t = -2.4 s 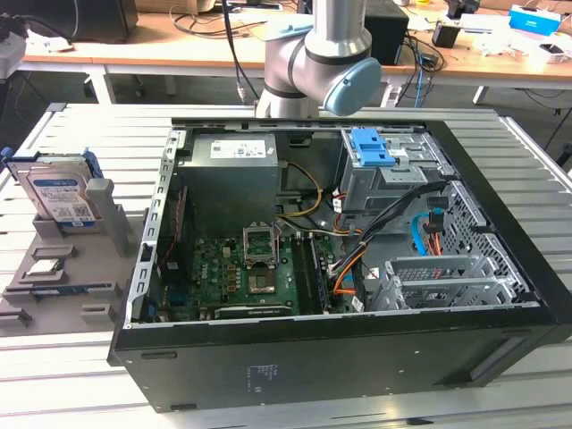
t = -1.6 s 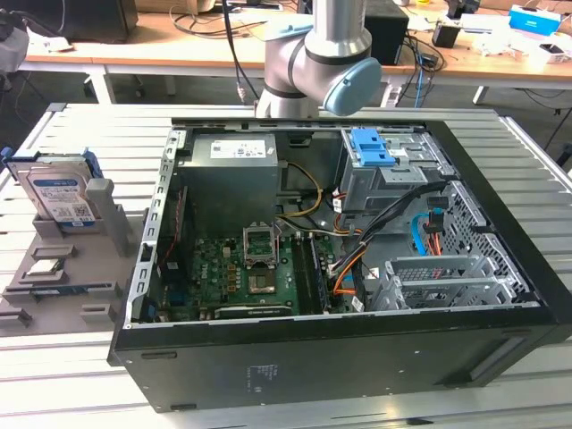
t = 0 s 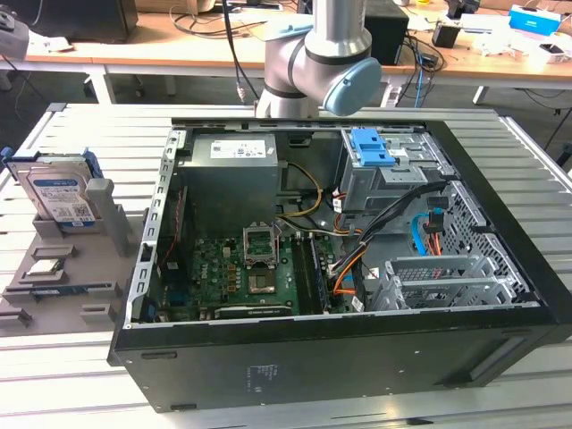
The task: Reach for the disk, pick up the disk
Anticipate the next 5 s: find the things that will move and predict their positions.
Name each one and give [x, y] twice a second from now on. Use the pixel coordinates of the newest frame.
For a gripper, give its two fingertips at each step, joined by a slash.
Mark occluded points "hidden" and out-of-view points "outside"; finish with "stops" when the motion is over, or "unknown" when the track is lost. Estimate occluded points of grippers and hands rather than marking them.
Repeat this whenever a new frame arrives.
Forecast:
gripper: outside outside outside outside outside outside [6, 140]/outside [15, 140]/outside [27, 143]/[11, 161] [33, 148]/[18, 166] [35, 155]/[22, 172]

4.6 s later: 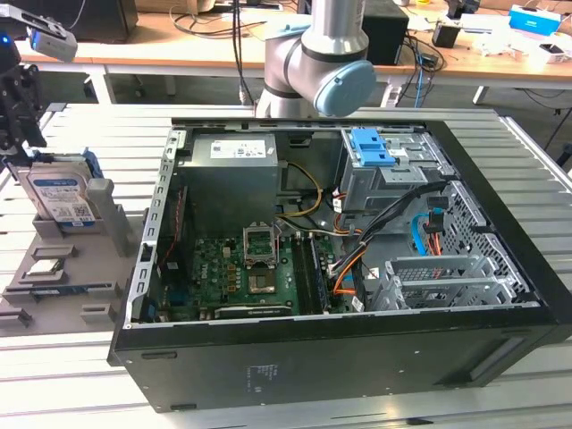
gripper: [33, 150]/[19, 167] [36, 156]/[22, 174] [38, 164]/[26, 182] [41, 170]/[31, 188] [44, 175]/[33, 193] [44, 175]/[33, 193] [43, 178]/[35, 190] [43, 178]/[36, 191] [43, 178]/[36, 191] [43, 178]/[36, 190] [37, 168]/[30, 180]

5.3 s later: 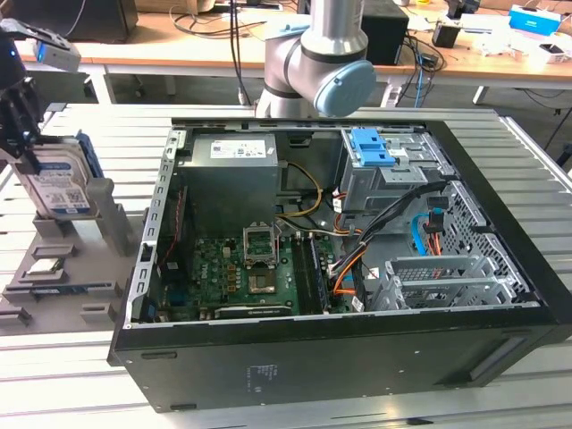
hard disk in blue caddy: [55, 179] [51, 171] [46, 161] [40, 148] [36, 137] [30, 125] [26, 115] [22, 105] [17, 93] [12, 79] [7, 65]
gripper: [35, 162]/[27, 175] [30, 154]/[22, 166] [24, 142]/[16, 154] [18, 129]/[9, 141] [13, 118]/[3, 130] [5, 102]/outside [1, 94]/outside outside outside outside outside

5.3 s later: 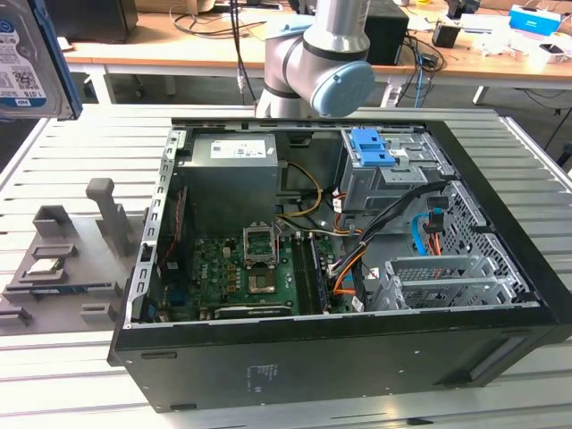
hard disk in blue caddy: [4, 57] [2, 48] [1, 44] [2, 44] [18, 45] [37, 45] [56, 46] [76, 46] [101, 46] [127, 47] [155, 47]
gripper: outside outside outside outside outside [0, 14]/outside [19, 15]/[8, 24] [43, 15]/[34, 24] [70, 16]/[61, 25] [91, 17]/[84, 26] [127, 18]/[122, 27]

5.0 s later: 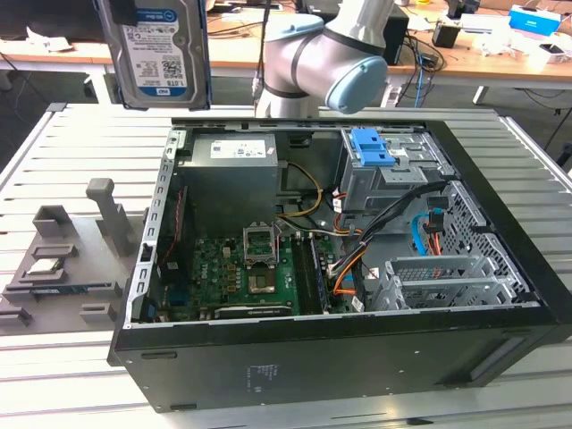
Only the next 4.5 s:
hard disk in blue caddy: [155, 47] [184, 48] [214, 48] [244, 49] [268, 49] [282, 50] [284, 51] [286, 56] [288, 63] [290, 71]
gripper: [127, 18]/[122, 27] [158, 19]/[153, 27] [181, 19]/[178, 28] [214, 20]/[212, 29] [243, 21]/[243, 30] [255, 22]/[256, 31] [255, 22]/[256, 31] [256, 28]/[256, 37] [256, 35]/[257, 45] [257, 45]/[258, 56]

